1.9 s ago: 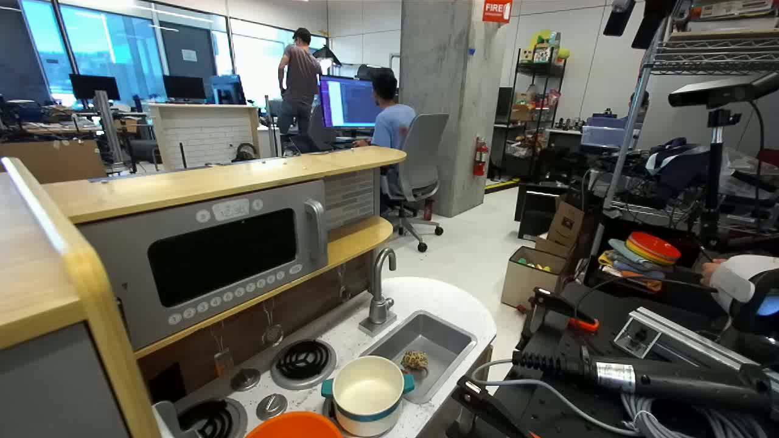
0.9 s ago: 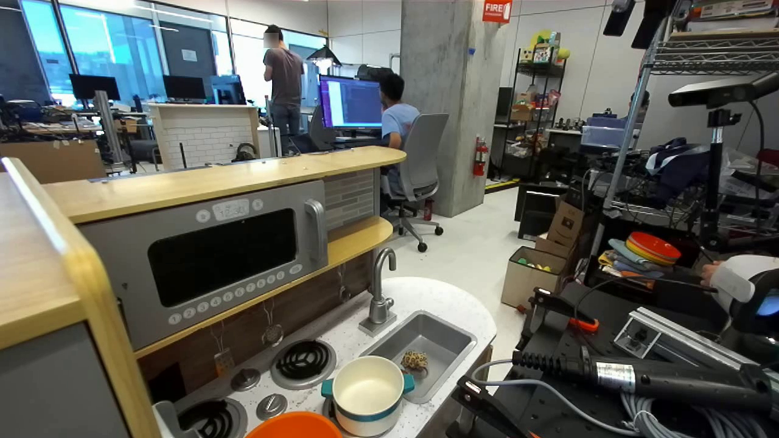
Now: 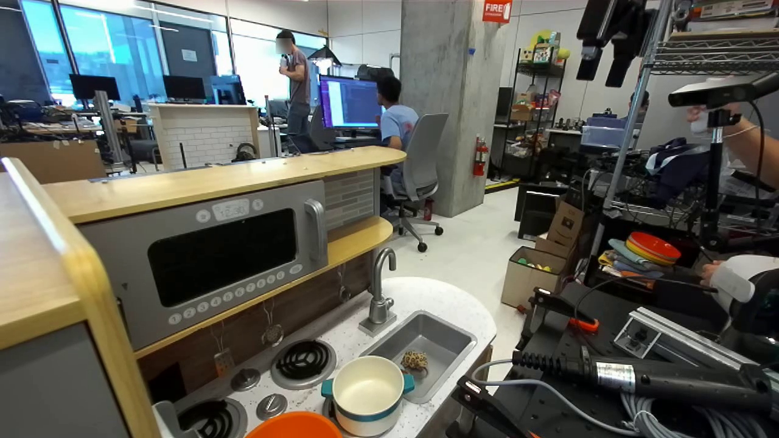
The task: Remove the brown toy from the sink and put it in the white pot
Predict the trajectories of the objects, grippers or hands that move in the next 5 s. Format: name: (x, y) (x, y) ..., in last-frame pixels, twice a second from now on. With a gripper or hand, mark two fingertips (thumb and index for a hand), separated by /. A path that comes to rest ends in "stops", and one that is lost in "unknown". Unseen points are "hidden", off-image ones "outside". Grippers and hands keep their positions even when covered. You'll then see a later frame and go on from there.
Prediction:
brown patterned toy: (415, 361) (415, 361) (415, 361) (415, 361) (415, 361) (415, 361) (415, 361) (415, 361) (416, 360) (418, 349) (418, 318)
human hand, holding controller on the left: (705, 103)/(688, 114) (661, 139)/(641, 147) (624, 185)/(609, 193) (595, 214)/(580, 223) (581, 245)/(564, 252) (571, 262)/(554, 268) (565, 271)/(548, 277) (564, 278)/(547, 284) (569, 274)/(552, 281) (597, 245)/(578, 251) (636, 207)/(616, 210)
human hand, resting on the right: (712, 263)/(702, 277) (710, 265)/(700, 277) (694, 277)/(684, 287) (684, 288)/(675, 297) (679, 293)/(671, 303) (675, 290)/(666, 299) (673, 290)/(665, 299) (673, 292)/(665, 300) (673, 292)/(665, 301) (681, 292)/(673, 300) (696, 291)/(688, 299)
gripper: (617, 82)/(591, 76) (567, 150)/(541, 152) (524, 218)/(498, 226) (484, 262)/(459, 274) (456, 292)/(433, 306) (442, 318)/(421, 335) (433, 334)/(416, 356) (433, 341)/(417, 364) (432, 353)/(420, 372) (427, 357)/(424, 364) (422, 324)/(419, 328)

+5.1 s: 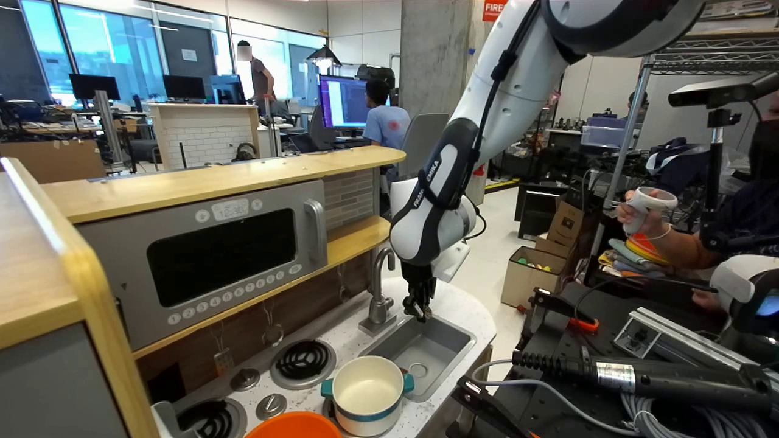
brown patterned toy: (419, 310) (430, 295) (448, 301) (426, 318) (404, 335) (384, 356) (381, 372) (376, 379) (372, 386) (369, 391) (369, 392)
human hand, holding controller on the left: (646, 197)/(626, 200) (662, 190)/(639, 193) (649, 195)/(624, 197) (609, 210)/(586, 214) (568, 226)/(548, 230) (547, 247)/(528, 254) (539, 260)/(521, 266) (571, 235)/(552, 238) (603, 209)/(582, 209) (647, 178)/(625, 176) (708, 138)/(685, 136)
gripper: (425, 318)/(423, 322) (435, 302)/(433, 306) (455, 312)/(453, 317) (437, 335)/(435, 341) (411, 343)/(409, 349) (394, 362)/(391, 369) (391, 377)/(388, 384) (380, 386)/(376, 395) (375, 367)/(363, 398) (399, 328)/(387, 363) (449, 283)/(439, 309)

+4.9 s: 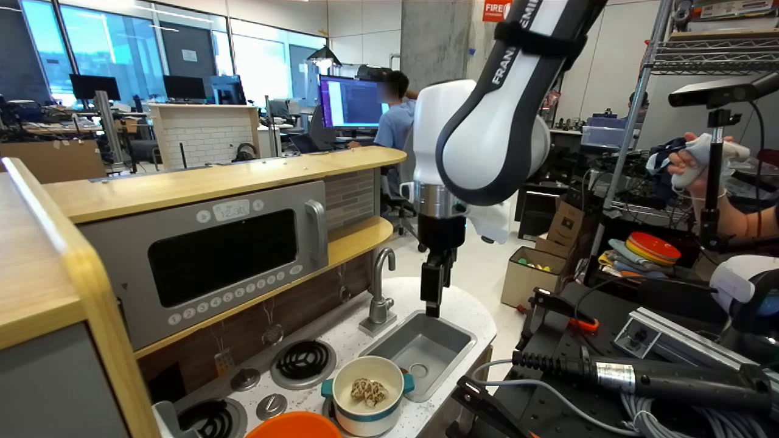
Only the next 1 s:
human hand, holding controller on the left: (706, 142)/(684, 139) (717, 110)/(691, 121) (705, 111)/(680, 117)
gripper: (442, 288)/(432, 316) (497, 232)/(482, 246) (537, 186)/(522, 192)

